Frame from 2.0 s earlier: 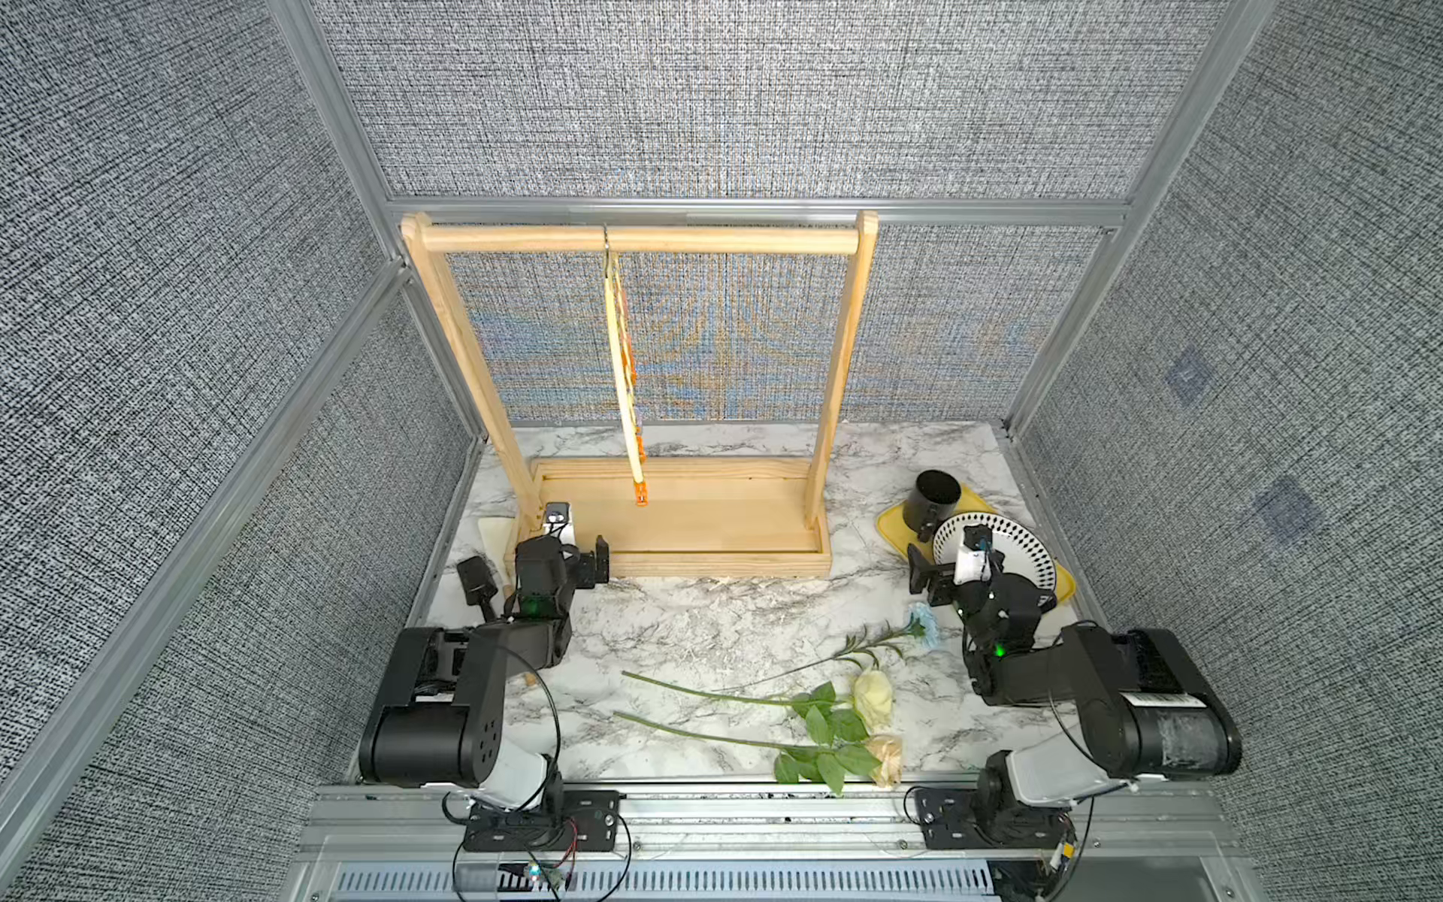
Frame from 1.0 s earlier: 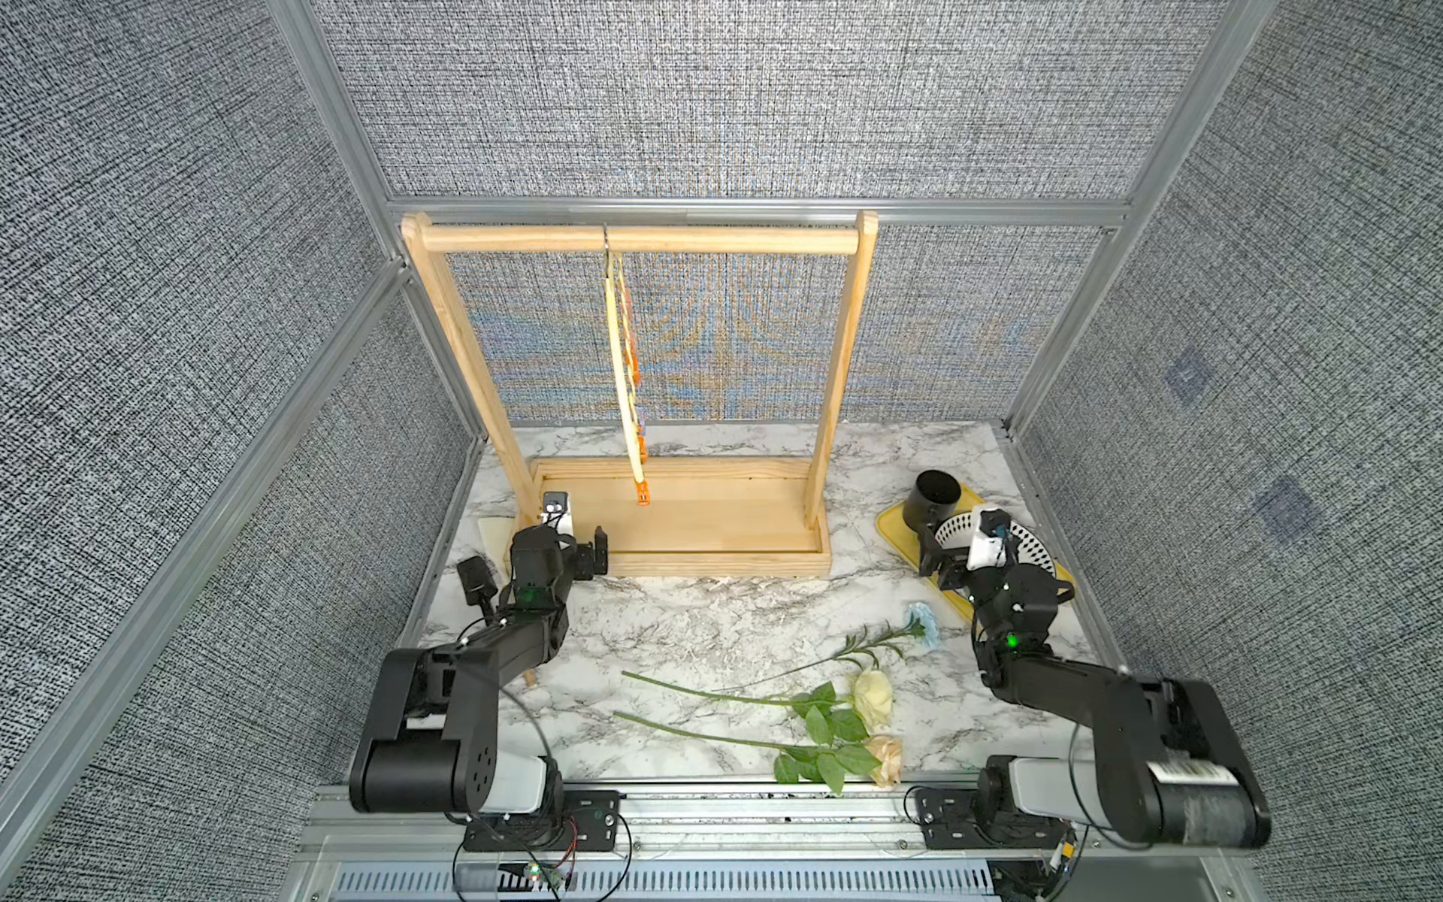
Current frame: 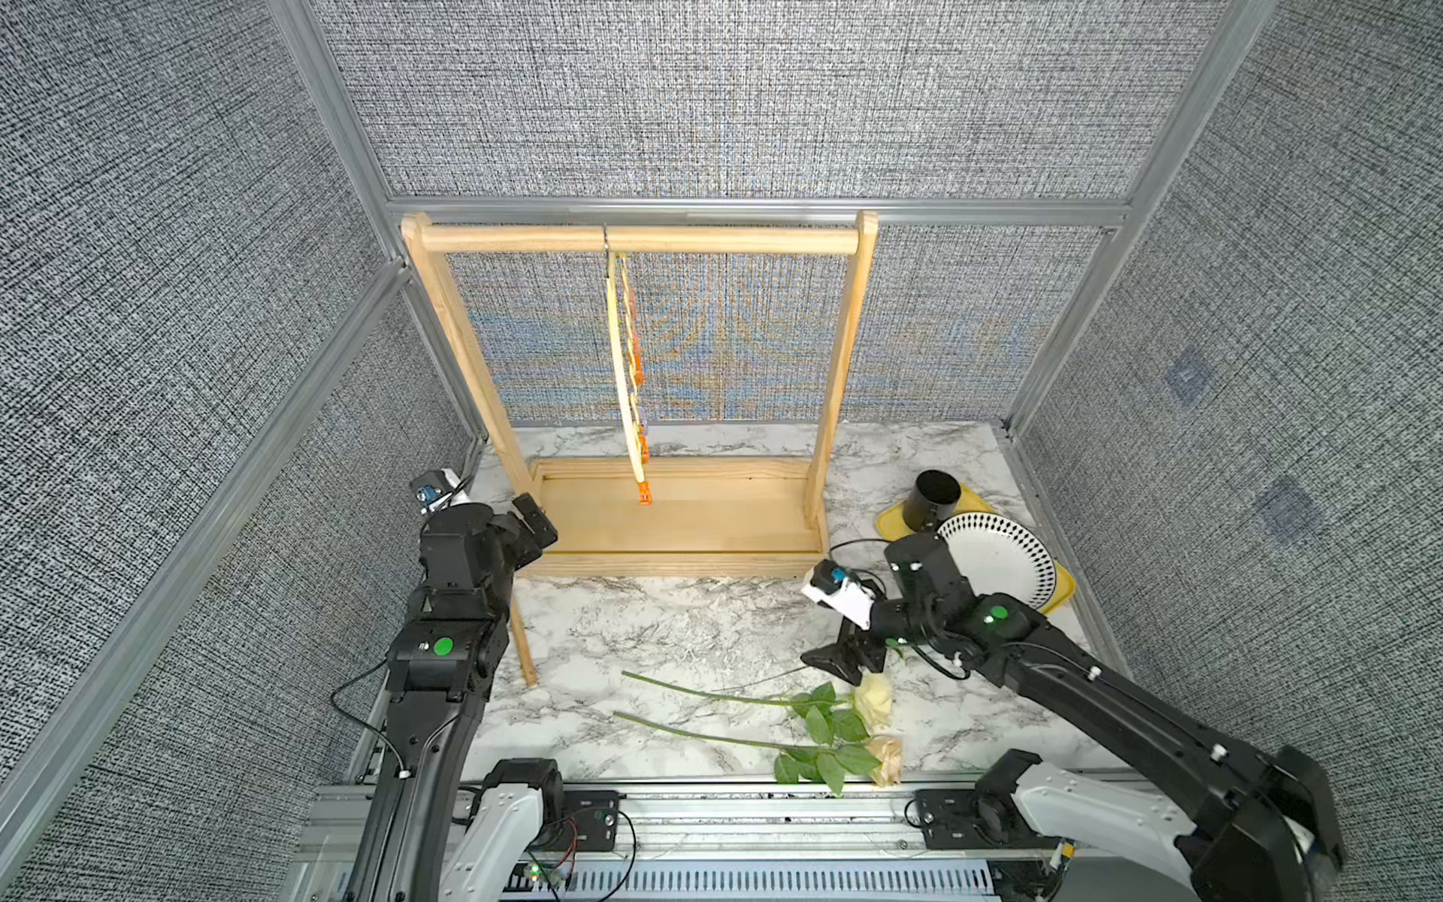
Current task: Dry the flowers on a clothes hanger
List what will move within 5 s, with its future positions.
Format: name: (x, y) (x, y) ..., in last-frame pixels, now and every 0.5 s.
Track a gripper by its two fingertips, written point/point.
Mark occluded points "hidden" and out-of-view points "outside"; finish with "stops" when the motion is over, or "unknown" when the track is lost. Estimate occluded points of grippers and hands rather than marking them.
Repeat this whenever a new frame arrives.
blue carnation: (875, 645) (880, 654) (886, 663) (830, 595) (780, 555) (749, 558) (740, 558) (743, 561) stops
robot's left gripper: (465, 534)/(528, 498) (463, 573)/(519, 528) (474, 572)/(528, 528) (512, 511)/(568, 484) (597, 471)/(641, 489) (691, 475)/(716, 491) (736, 478)/(739, 481) (729, 476)/(746, 488) (717, 478)/(745, 499) (741, 479)/(742, 481) (736, 475)/(739, 476)
robot's right gripper: (803, 658)/(818, 606) (827, 678)/(828, 641) (821, 656)/(821, 655) (795, 571)/(796, 570) (756, 534)/(756, 533) (727, 517)/(727, 515) (722, 512)/(723, 510) (724, 513)/(725, 511) (736, 504)/(737, 503) (731, 505)/(731, 504) (736, 529)/(745, 498)

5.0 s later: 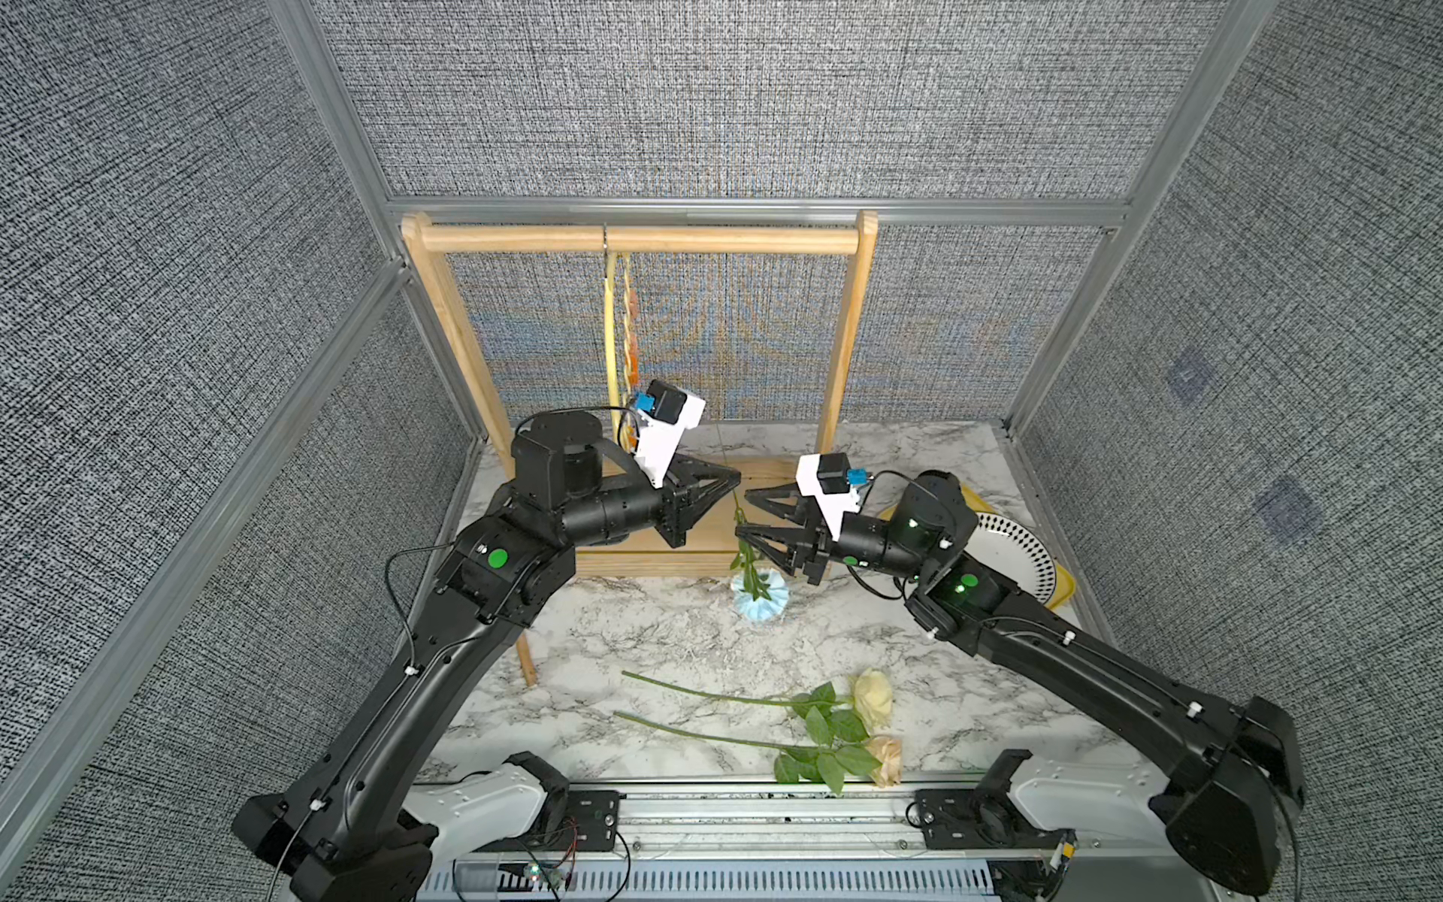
blue carnation: (751, 564) (751, 550) (755, 557) (773, 573) (787, 577) (802, 582) (805, 587) (766, 576) (704, 574) (670, 581) (647, 580)
robot's left gripper: (736, 475)/(739, 476) (735, 476)/(738, 479) (616, 493)/(678, 506) (600, 542)/(663, 561) (583, 514)/(640, 550) (579, 488)/(620, 522) (602, 492)/(630, 536) (624, 545)/(660, 591) (630, 530)/(661, 561) (633, 521)/(647, 533) (625, 521)/(627, 523)
robot's right gripper: (736, 529)/(745, 498) (728, 511)/(728, 508) (732, 513)/(733, 510) (743, 560)/(744, 558) (761, 567)/(762, 565) (769, 563)/(770, 561) (774, 570)/(775, 568) (759, 551)/(760, 549) (662, 546)/(663, 543) (631, 549)/(631, 546) (632, 564)/(638, 532)

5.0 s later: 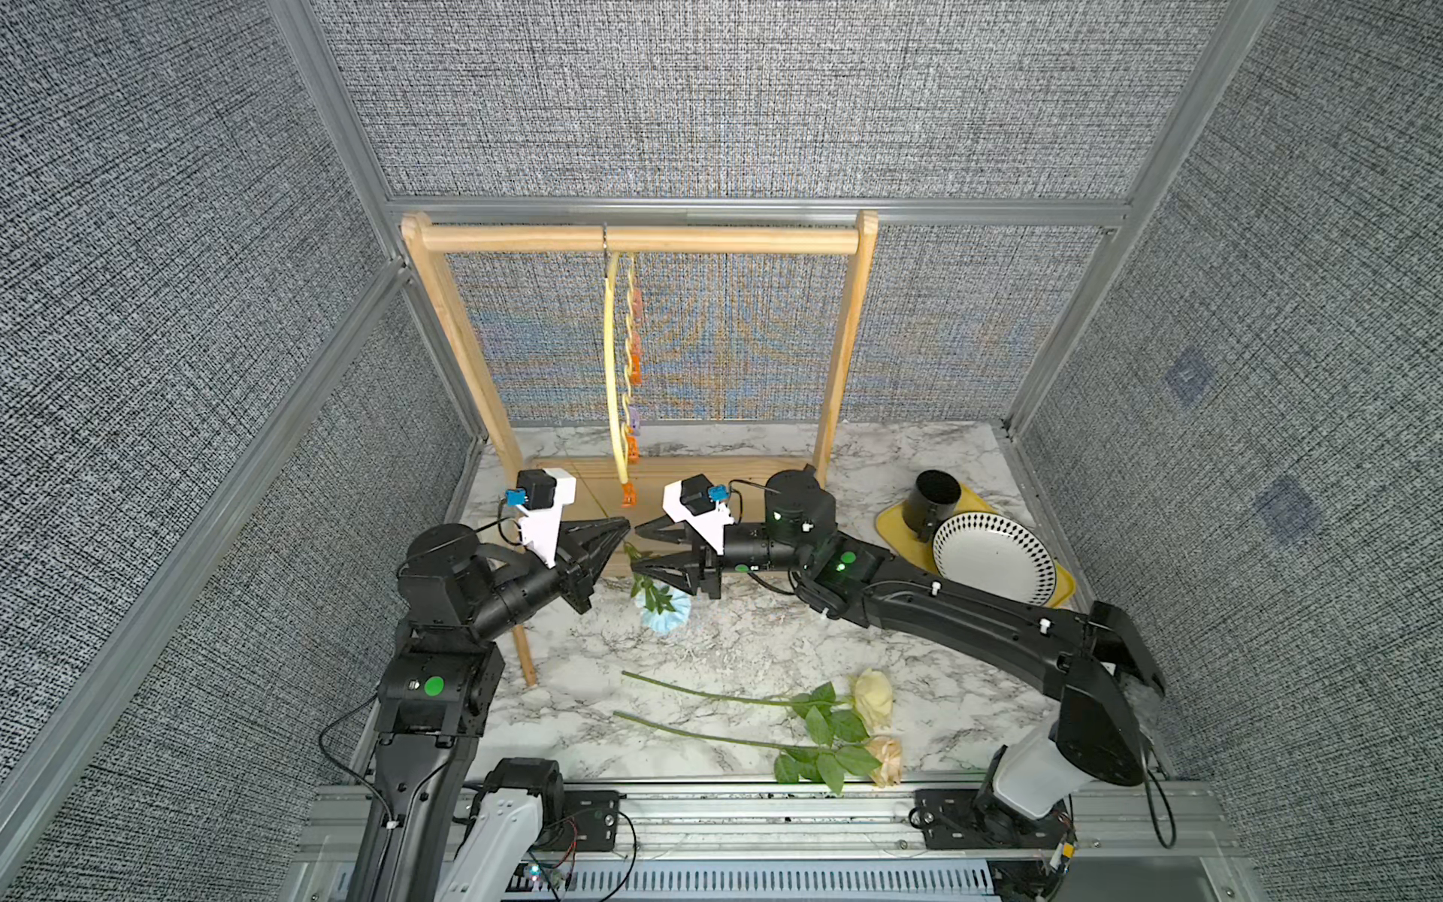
blue carnation: (647, 580) (612, 553) (602, 538) (620, 527) (653, 531) (665, 534) stops
robot's left gripper: (625, 521)/(627, 523) (578, 504)/(581, 505) (577, 479)/(580, 479) (585, 463)/(587, 462) (601, 467)/(603, 466) stops
robot's right gripper: (632, 564)/(638, 532) (645, 530)/(655, 485) (620, 497)/(625, 472) (627, 486)/(629, 474) (625, 473)/(627, 462) (612, 469)/(615, 458) (612, 470)/(615, 462) (612, 470)/(615, 461) (611, 473)/(615, 460) (609, 477)/(616, 457) (613, 481)/(623, 450)

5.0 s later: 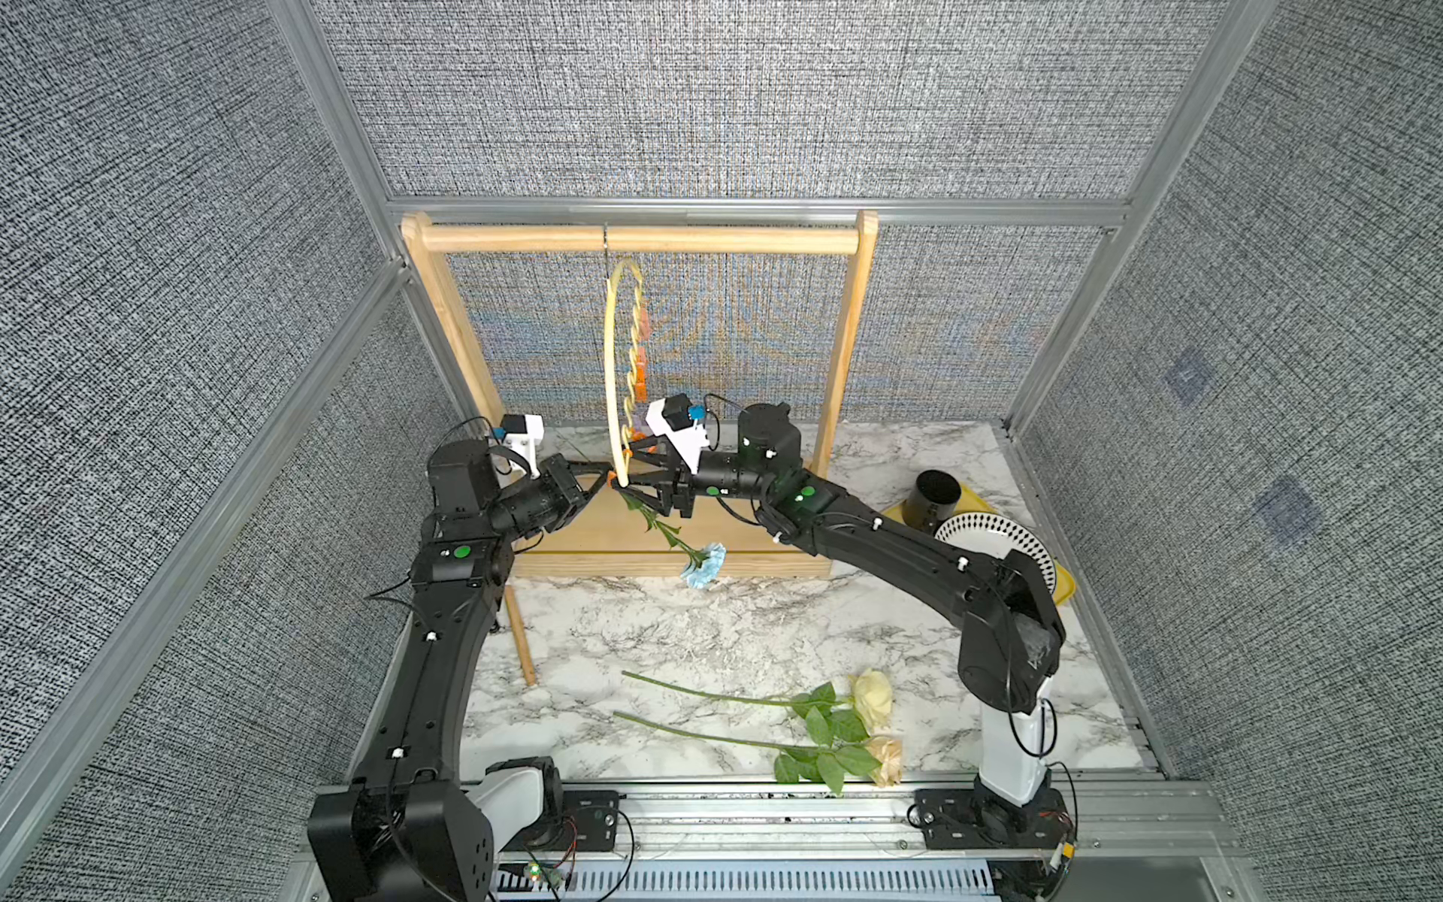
blue carnation: (670, 532) (647, 505) (673, 503) (666, 510) (675, 499) (675, 505) (667, 504) (663, 501) (673, 501) (655, 511) (659, 504)
cream white rose: (803, 701) (803, 701) (803, 701) (803, 701) (803, 701) (803, 701) (800, 690) (786, 633) (787, 576) (732, 581) (707, 582)
robot's left gripper: (610, 469)/(611, 467) (605, 472)/(618, 459) (591, 478)/(622, 456) (573, 478)/(614, 469) (530, 531)/(586, 519) (486, 593)/(536, 546) (499, 615)/(538, 561) (525, 572)/(569, 530) (597, 519)/(630, 514) (642, 537)/(663, 554) (629, 514)/(647, 526)
robot's right gripper: (613, 481)/(623, 451) (625, 493)/(637, 459) (664, 497)/(678, 464) (719, 528)/(730, 493) (740, 629)/(740, 588) (769, 716)/(762, 678) (763, 702)/(761, 691) (754, 635)/(754, 632) (761, 562)/(762, 559) (709, 571)/(710, 568) (682, 577)/(682, 574)

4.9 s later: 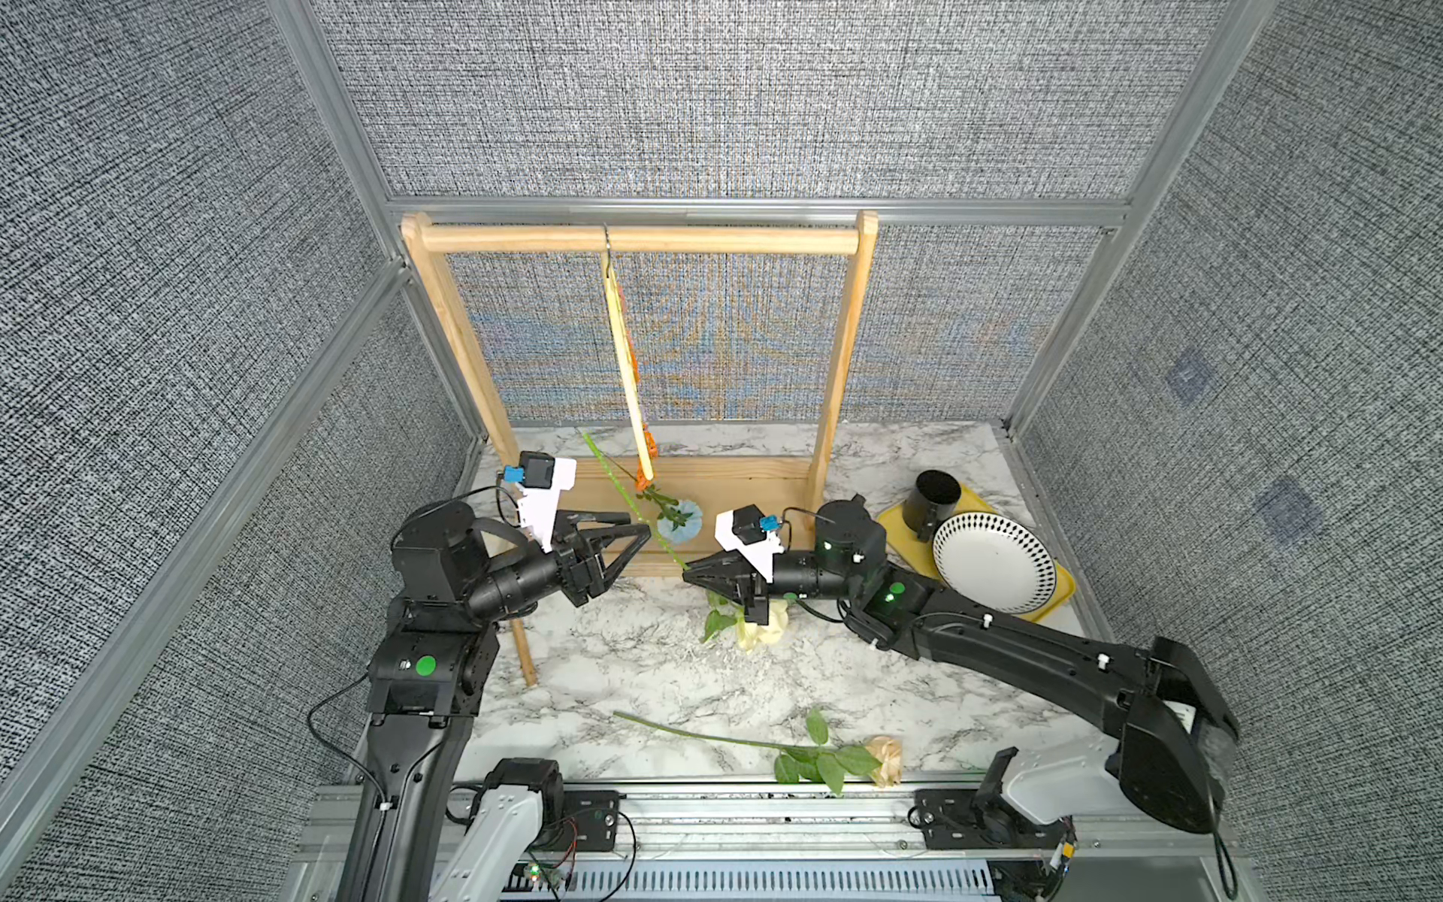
blue carnation: (661, 503) (654, 508) (655, 512) (650, 513) (653, 510) (645, 515) (639, 520) stops
cream white rose: (708, 582) (703, 585) (688, 593) (621, 594) (564, 582) (568, 539) (599, 506) (620, 487) (631, 486) (638, 492) (644, 494)
robot's left gripper: (629, 517)/(648, 529) (630, 513)/(643, 520) (632, 515)/(635, 516) (606, 542)/(610, 543) (523, 521)/(528, 519) (513, 459)/(518, 458) (538, 433)/(542, 432) (561, 428)/(565, 426) (577, 425)/(580, 423) stops
robot's right gripper: (684, 575)/(684, 572) (677, 581)/(677, 578) (676, 597)/(679, 568) (694, 538)/(702, 499) (665, 469)/(675, 433) (640, 458)/(643, 423) (627, 458)/(628, 433) (623, 458)/(624, 432) (612, 457)/(615, 428) (608, 456)/(613, 430) (611, 442)/(614, 427)

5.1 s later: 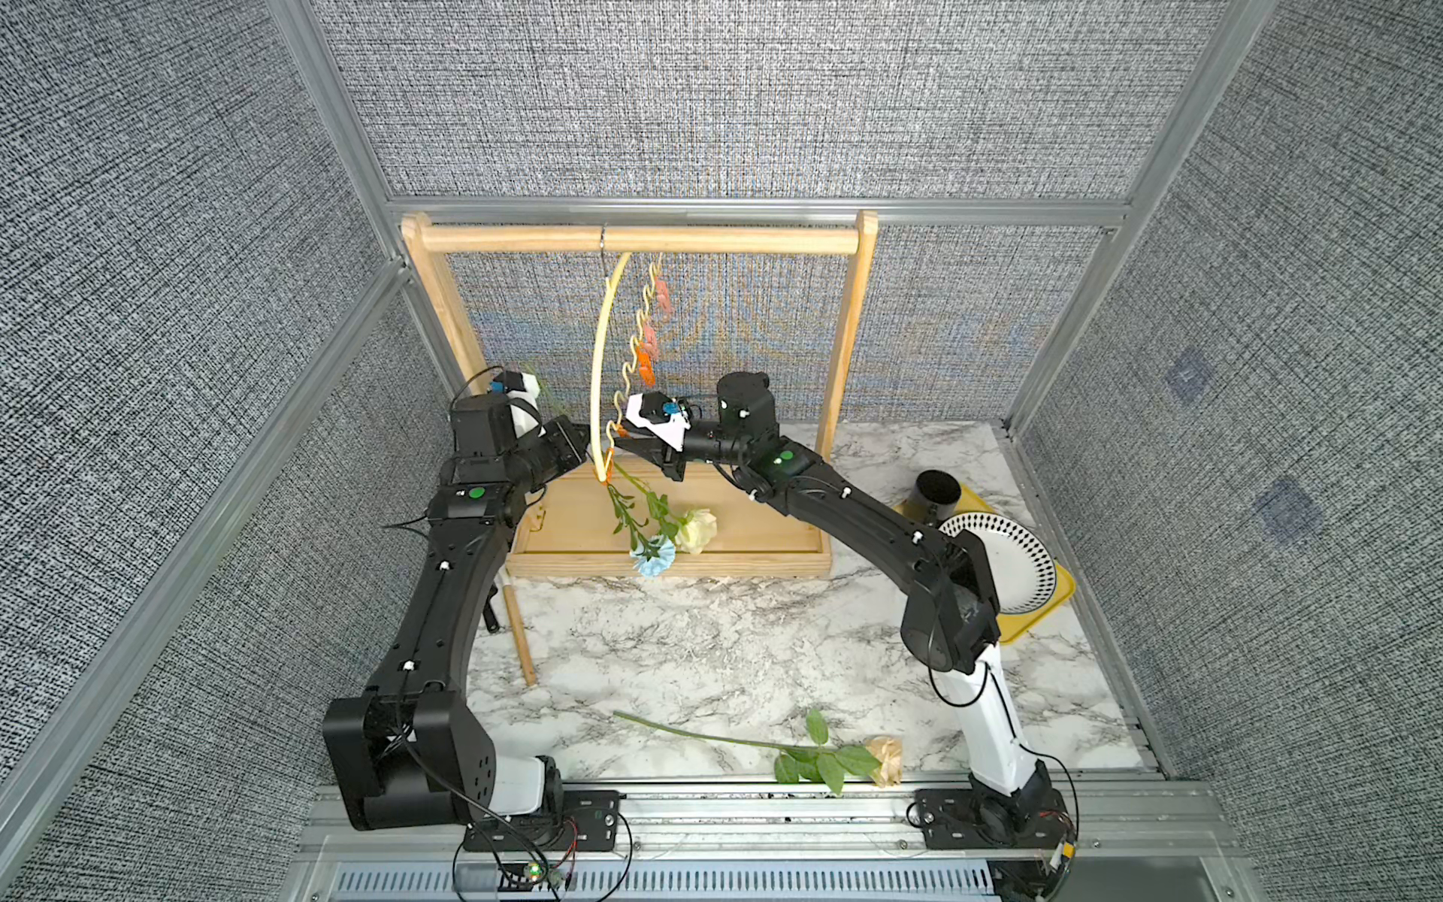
blue carnation: (634, 525) (638, 522) (638, 521) (635, 517) (639, 515) (644, 518) (645, 519) (627, 517) (624, 508) stops
cream white rose: (645, 494) (663, 486) (676, 485) (678, 485) (681, 483) (679, 484) (674, 485) (651, 483) stops
robot's left gripper: (586, 431)/(590, 429) (597, 423)/(600, 421) (603, 420)/(605, 419) (605, 420)/(607, 418) (605, 420)/(607, 418) (604, 419)/(606, 417) (602, 421)/(609, 415) (594, 423)/(612, 409) (565, 437)/(600, 410) (536, 452)/(574, 423) (520, 460)/(560, 430)
robot's right gripper: (612, 441)/(615, 427) (615, 439)/(618, 428) (617, 438)/(619, 427) (617, 437)/(619, 428) (617, 440)/(620, 425) (618, 450)/(622, 426) (622, 454)/(628, 426) (630, 458)/(636, 429) (647, 468)/(654, 439) (670, 489)/(677, 459) (694, 528)/(699, 496)

